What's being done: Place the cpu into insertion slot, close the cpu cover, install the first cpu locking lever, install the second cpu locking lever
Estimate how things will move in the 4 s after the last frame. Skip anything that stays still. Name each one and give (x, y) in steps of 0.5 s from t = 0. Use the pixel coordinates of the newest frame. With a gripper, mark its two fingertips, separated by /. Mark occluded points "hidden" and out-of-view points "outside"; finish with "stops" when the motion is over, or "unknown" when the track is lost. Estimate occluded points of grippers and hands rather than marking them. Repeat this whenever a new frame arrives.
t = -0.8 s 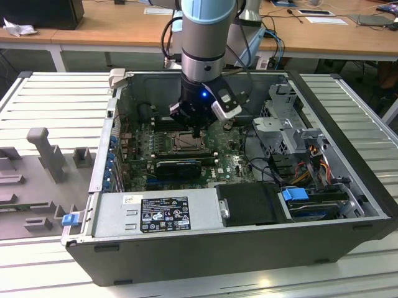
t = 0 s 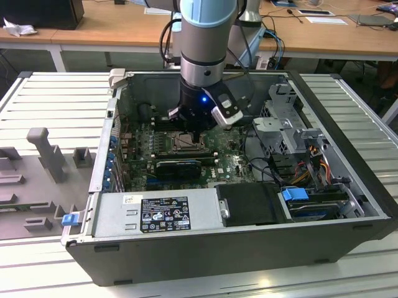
metal cpu locking lever: (194, 144) (192, 145) (191, 146) (189, 148) (188, 149) (187, 151) stops
gripper: (196, 142)/(195, 142) (193, 143)/(193, 143) (189, 145)/(189, 145) (182, 147)/(181, 147) (178, 148)/(178, 149) (175, 151)/(174, 151) (172, 151)/(172, 151) stops

